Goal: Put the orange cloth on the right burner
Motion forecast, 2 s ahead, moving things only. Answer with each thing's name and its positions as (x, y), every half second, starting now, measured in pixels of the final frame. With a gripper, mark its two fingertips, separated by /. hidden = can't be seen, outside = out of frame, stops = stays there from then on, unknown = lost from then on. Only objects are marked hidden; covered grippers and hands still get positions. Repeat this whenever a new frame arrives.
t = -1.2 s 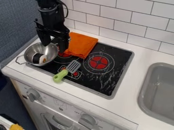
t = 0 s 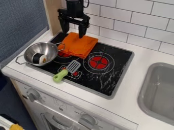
orange cloth: (78, 45) (87, 47) (95, 50) (104, 52) (114, 56)
black robot gripper: (66, 33)/(81, 38) (75, 38)/(90, 44) (84, 44)/(99, 50) (93, 49)/(108, 56) (103, 52)/(117, 59)

